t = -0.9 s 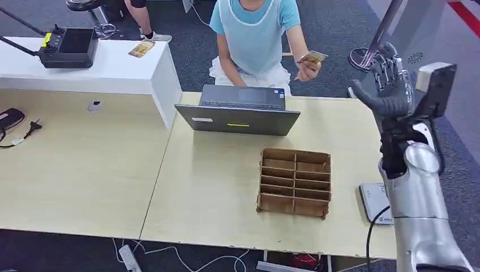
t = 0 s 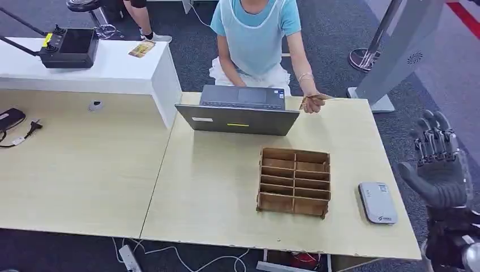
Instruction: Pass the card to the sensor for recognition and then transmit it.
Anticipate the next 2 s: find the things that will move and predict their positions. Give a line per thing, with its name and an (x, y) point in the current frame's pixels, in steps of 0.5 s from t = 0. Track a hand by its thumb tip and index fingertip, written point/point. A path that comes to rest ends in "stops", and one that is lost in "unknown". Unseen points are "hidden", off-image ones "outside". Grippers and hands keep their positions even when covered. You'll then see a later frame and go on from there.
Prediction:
yellow card: (317, 98) (313, 107) stops
five-fingered robot hand: (401, 166)/(438, 113) (352, 170)/(373, 113) (337, 174)/(355, 116) (341, 190)/(355, 130) (344, 206)/(355, 144)
human hand on the right: (323, 98)/(323, 104) (319, 107)/(321, 112) stops

